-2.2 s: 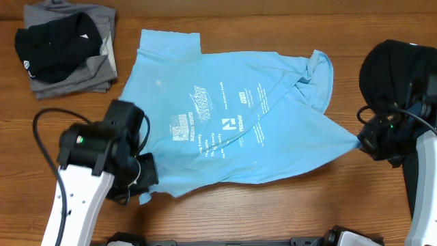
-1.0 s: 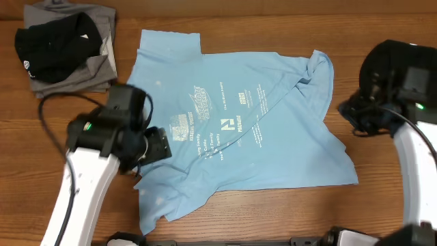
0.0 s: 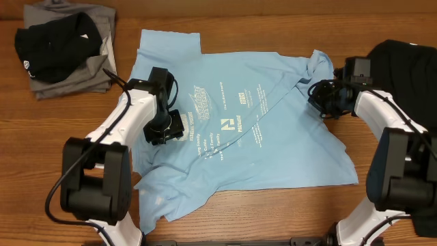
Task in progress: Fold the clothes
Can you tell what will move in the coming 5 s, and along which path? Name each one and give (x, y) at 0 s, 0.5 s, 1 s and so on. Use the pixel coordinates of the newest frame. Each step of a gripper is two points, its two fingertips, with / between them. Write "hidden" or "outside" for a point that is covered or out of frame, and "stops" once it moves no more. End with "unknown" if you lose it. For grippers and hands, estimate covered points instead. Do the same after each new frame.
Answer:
light blue t-shirt: (225, 124) (225, 124) (225, 124) (219, 126) (214, 126) (211, 126) (211, 126) (211, 126) (211, 126) (212, 126) (217, 127)
robot's left gripper: (165, 143)/(177, 138) (155, 137)/(164, 133) (155, 133)/(162, 130) (140, 130)/(147, 124) (112, 106)/(131, 93) (115, 99)/(146, 84) (125, 114)/(159, 102) (169, 138)/(202, 135) (182, 140)/(216, 141) stops
robot's right gripper: (309, 101)/(310, 101) (311, 107)/(311, 107) (315, 106)/(315, 106) (335, 108)/(335, 108) (351, 89)/(351, 89) (319, 103)/(334, 114) (301, 127)/(320, 137) (303, 118)/(324, 128) (304, 119)/(319, 126) (311, 120)/(313, 121) (331, 123)/(331, 123)

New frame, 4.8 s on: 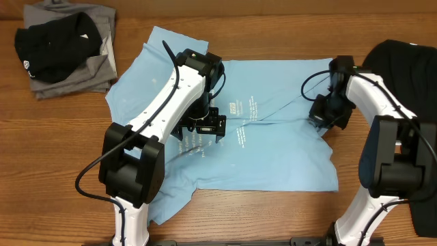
light blue t-shirt: (212, 126) (224, 128) (228, 128) (228, 128) (228, 128) (227, 128) (221, 127) (215, 126) stops
robot's left gripper: (182, 140)/(216, 141) (182, 139)/(215, 141) (187, 127)/(218, 128) (184, 110)/(189, 110) (194, 106)/(194, 106) (195, 106)/(195, 106) (175, 98)/(178, 97) (160, 95)/(177, 91) (144, 82)/(175, 74) (165, 95)/(197, 89) (172, 105)/(204, 101)
robot's right gripper: (319, 126)/(319, 126) (339, 126)/(343, 128) (331, 131)/(357, 142) (311, 146)/(311, 146) (298, 166)/(298, 166) (298, 169)/(298, 169) (297, 176)/(297, 176) (314, 185)/(314, 185) (320, 131)/(330, 139) (305, 109)/(319, 118) (315, 113)/(329, 121)

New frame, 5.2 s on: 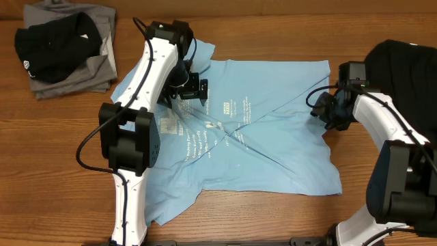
light blue t-shirt: (214, 126) (214, 126) (214, 126) (217, 126) (224, 127) stops
robot's left gripper: (172, 107)/(203, 104) (172, 108)/(203, 104) (172, 108)/(203, 104) (172, 108)/(203, 104) (172, 108)/(203, 104) (176, 108)/(203, 105) (215, 130)/(225, 132) (235, 144)/(235, 144) (234, 163)/(234, 163) stops
robot's right gripper: (313, 113)/(327, 120) (309, 111)/(323, 118) (312, 114)/(316, 116) (325, 113)/(325, 113) (344, 114)/(352, 119) (345, 123)/(355, 130) (314, 116)/(329, 126) (319, 110)/(324, 114) (326, 87)/(336, 94) (323, 93)/(333, 99) (328, 94)/(335, 97)

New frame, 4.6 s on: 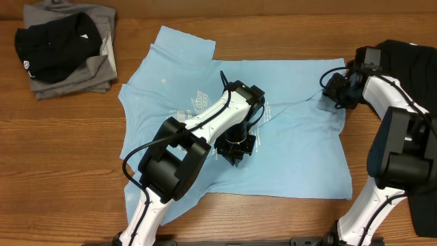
robot's left gripper: (234, 164)/(237, 165) (233, 164)/(237, 165) (233, 164)/(237, 165) (233, 164)/(238, 165) (233, 164)/(238, 165) (234, 165)/(235, 165) (212, 144)/(216, 144) (189, 123)/(209, 123) (185, 122)/(206, 121) stops
robot's right gripper: (324, 92)/(334, 98) (326, 94)/(334, 97) (321, 95)/(329, 98) (332, 98)/(333, 98) (335, 97)/(335, 97) (340, 97)/(342, 98) (342, 94)/(343, 95) (333, 93)/(338, 95) (332, 98)/(338, 100) (336, 99)/(343, 101) (337, 100)/(339, 101)

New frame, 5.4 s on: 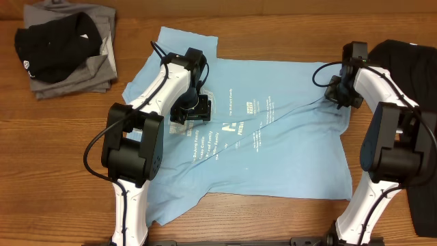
light blue t-shirt: (228, 127) (229, 127) (230, 128) (232, 128) (234, 128) (228, 128) (216, 127) (210, 126) stops
robot's left gripper: (184, 123)/(205, 122) (192, 118)/(199, 118) (191, 109)/(191, 109) (179, 100)/(180, 100) (180, 101)/(180, 101) (156, 101)/(156, 101) (139, 102)/(140, 101) (118, 89)/(136, 83) (123, 79)/(160, 69) (117, 106)/(161, 95) (111, 182)/(151, 167)
robot's right gripper: (340, 101)/(341, 101) (342, 102)/(342, 102) (344, 102)/(344, 102) (349, 104)/(349, 104) (349, 104)/(349, 104) (349, 104)/(349, 104) (349, 101)/(351, 102) (349, 91)/(349, 91) (341, 95)/(347, 100) (327, 109)/(344, 116) (303, 125)/(339, 138)

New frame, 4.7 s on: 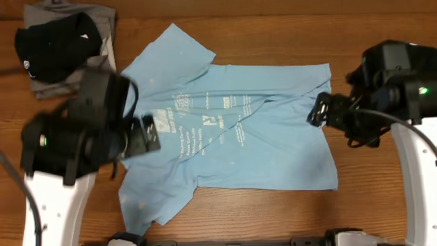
robot's left gripper: (106, 153)/(150, 139) (124, 196)/(161, 182) (149, 217)/(182, 208) (159, 220)/(191, 216) (159, 216)/(189, 213) (168, 212)/(184, 211) (175, 211)/(175, 211) (175, 211)/(175, 211) (175, 211)/(175, 211) (170, 218)/(170, 218) (167, 222)/(167, 222)
robot's right gripper: (308, 121)/(345, 134) (299, 129)/(333, 141) (295, 129)/(327, 141) (294, 127)/(326, 140) (294, 125)/(326, 138) (292, 135)/(323, 150) (295, 151)/(324, 171) (310, 161)/(331, 189) (312, 173)/(324, 192) (320, 185)/(320, 185) (330, 191)/(330, 191)

